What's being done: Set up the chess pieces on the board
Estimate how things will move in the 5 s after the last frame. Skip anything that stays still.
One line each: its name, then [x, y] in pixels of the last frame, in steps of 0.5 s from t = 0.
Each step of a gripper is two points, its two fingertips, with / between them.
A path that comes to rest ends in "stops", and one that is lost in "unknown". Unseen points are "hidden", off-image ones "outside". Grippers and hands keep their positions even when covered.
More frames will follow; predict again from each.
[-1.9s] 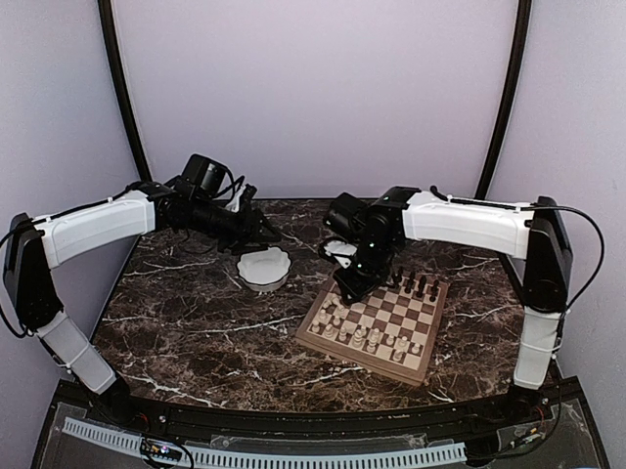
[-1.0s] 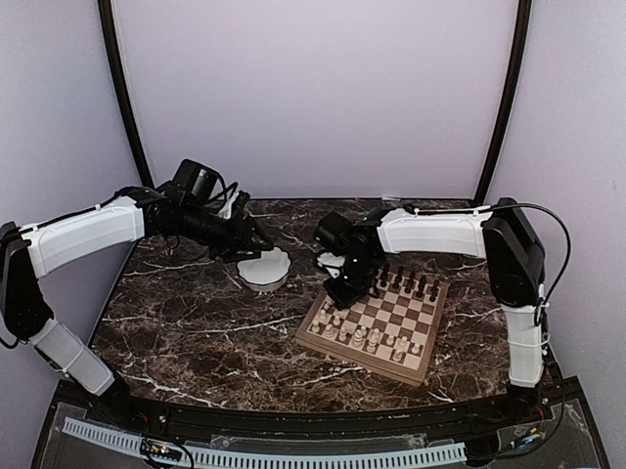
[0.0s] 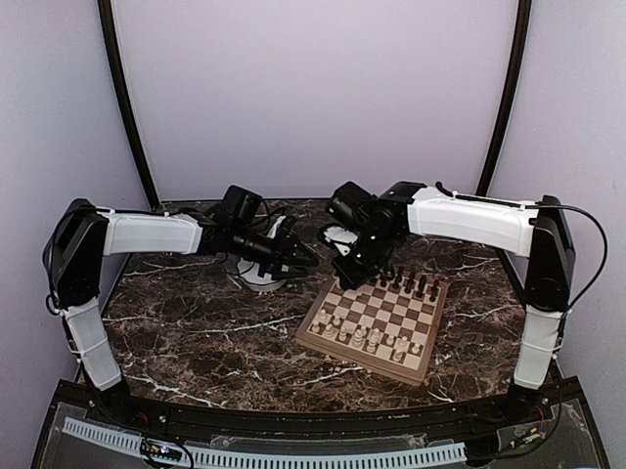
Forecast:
white rook: hidden [329, 262] [332, 262] [341, 265] [347, 272] [344, 270] [342, 268] [342, 260] [346, 237] [345, 227] [345, 226]
white bishop: hidden [329, 267] [332, 266] [343, 287] [368, 306] [375, 311] stops
robot's left gripper: [307, 273]/[317, 263] [319, 268]/[327, 253] [332, 268]/[337, 255] [331, 282]/[337, 271] [331, 284]/[338, 271] [334, 271]/[340, 256] [339, 273]/[343, 264] [341, 264]/[343, 259] [345, 235]/[345, 229] [345, 227]/[345, 221] [344, 226]/[345, 220]
robot's right gripper: [344, 285]/[347, 283] [334, 273]/[337, 271] [339, 264]/[342, 263] [344, 272]/[347, 271] [352, 280]/[355, 279] [349, 278]/[352, 276] [342, 274]/[344, 272] [340, 267]/[343, 265] [364, 228]/[376, 231] [340, 232]/[349, 239] [350, 218]/[354, 223]

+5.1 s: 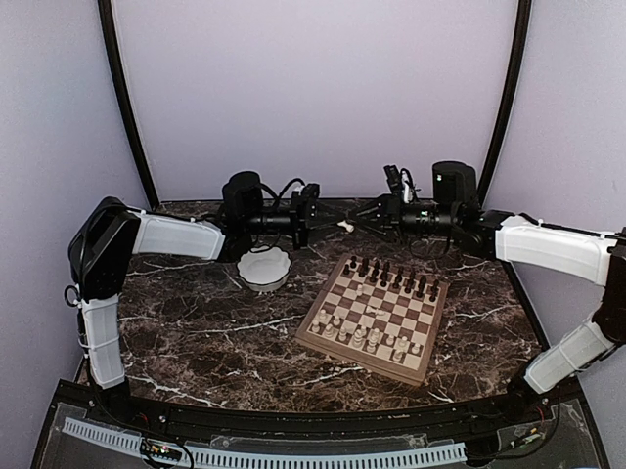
white rook: [345, 226] [343, 220] [347, 221] [402, 282] hidden hidden hidden hidden hidden hidden [416, 360]
robot's left gripper: [344, 226]/[345, 219] [345, 221]/[345, 214] [343, 232]/[344, 217] [311, 232]/[322, 222] [305, 240]/[316, 230] [300, 247]/[311, 237] [298, 249]/[309, 240] stops
robot's right gripper: [350, 216]/[354, 222] [346, 222]/[349, 227] [353, 223]/[355, 225] [407, 286]/[411, 286] [419, 356]/[422, 354] [412, 365]/[415, 362] [413, 362]/[416, 358] [416, 364]/[419, 360] [417, 363]/[420, 360] [416, 363]/[422, 356] [394, 326]/[402, 319]

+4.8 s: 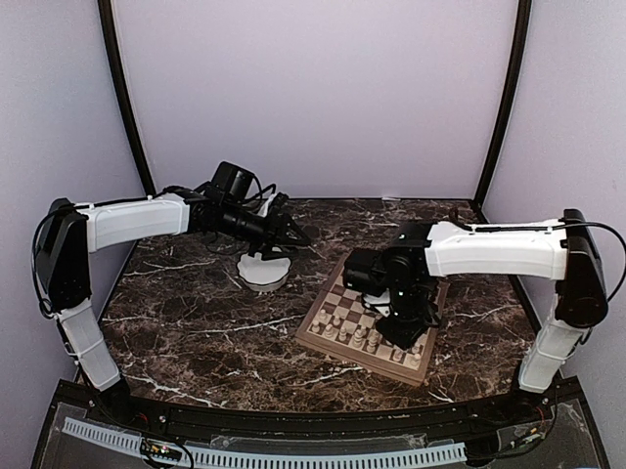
white bishop: [375, 311] [375, 311] [375, 311] hidden hidden [327, 268] [325, 269] [329, 261] [338, 232] [338, 214] [339, 209]
robot's left gripper: [298, 253]/[309, 242] [302, 245]/[314, 237] [296, 222]/[308, 219] [295, 223]/[307, 221] [300, 249]/[312, 242] [315, 269]/[324, 257] [321, 268]/[326, 260] [325, 270]/[327, 266] [333, 229]/[334, 224] [337, 214]/[338, 209] [339, 210]/[339, 204]
robot's right gripper: [404, 347]/[411, 340] [400, 305]/[409, 300] [379, 309]/[389, 300] [376, 315]/[378, 313] [364, 291]/[366, 289] [334, 282]/[337, 279] [331, 281]/[334, 278] [331, 280]/[334, 277] [368, 209]/[381, 211] [344, 222]/[353, 230] [344, 213]/[349, 219]

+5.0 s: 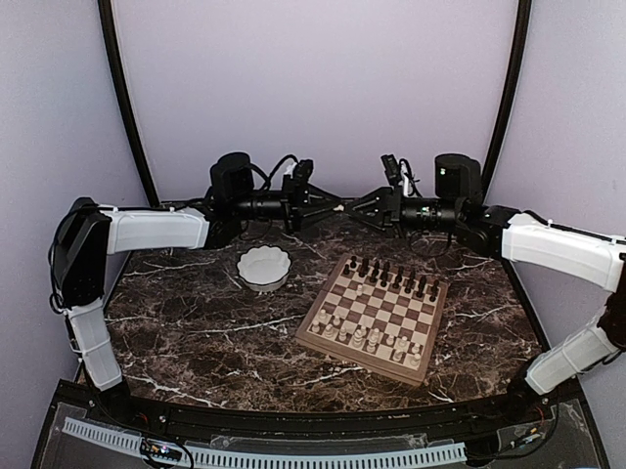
white bishop: [339, 208] [345, 212] [345, 210] [361, 244] [382, 310] hidden hidden hidden hidden hidden [384, 348]
robot's left gripper: [340, 210]/[340, 204] [341, 211]/[341, 205] [341, 213]/[341, 207] [304, 235]/[322, 212] [273, 240]/[300, 227] [272, 238]/[298, 224] [271, 243]/[298, 229] [271, 250]/[297, 235] [272, 251]/[298, 235] [273, 252]/[298, 235] [267, 215]/[298, 210]
robot's right gripper: [346, 209]/[351, 216] [348, 207]/[352, 213] [347, 214]/[348, 216] [373, 235]/[376, 236] [390, 325]/[394, 323] [386, 347]/[390, 343] [387, 347]/[390, 343] [388, 352]/[390, 349] [386, 352]/[388, 348] [384, 353]/[391, 344] [385, 296]/[394, 289]

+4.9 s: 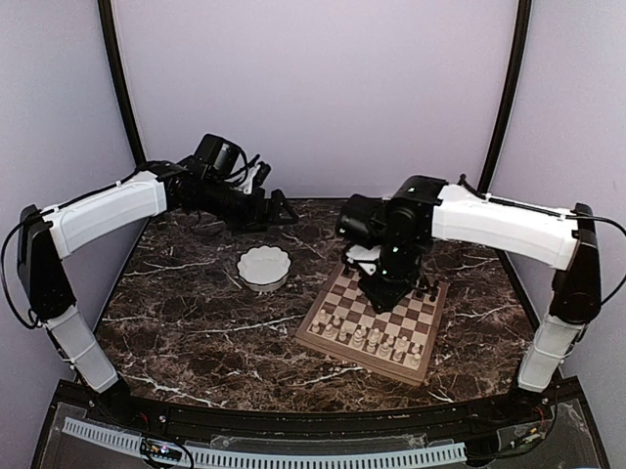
white pawn: [359, 290] [359, 290] hidden hidden hidden hidden hidden [350, 321] stops
robot's left gripper: [268, 229]/[298, 221] [252, 203]/[272, 196] [249, 207]/[268, 200] [250, 212]/[268, 205] [252, 215]/[269, 207] [264, 220]/[281, 212] [268, 218]/[284, 210] [267, 219]/[284, 212] [268, 220]/[284, 212] stops
robot's right gripper: [378, 309]/[388, 301] [372, 282]/[381, 278] [357, 288]/[368, 282] [354, 290]/[361, 287] [362, 284]/[365, 283] [389, 293]/[392, 291] [356, 305]/[359, 303] [349, 313]/[351, 311] [346, 318]/[348, 316] [346, 323]/[349, 321] [343, 322]/[348, 317]

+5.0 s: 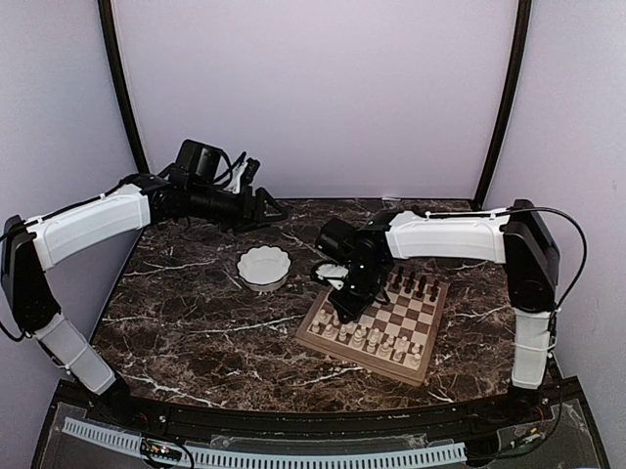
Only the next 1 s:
robot's left gripper: [271, 224]/[287, 216] [270, 221]/[287, 214] [253, 218]/[272, 215]
robot's right gripper: [342, 321]/[347, 316] [356, 286]/[362, 281] [405, 219]/[418, 214]

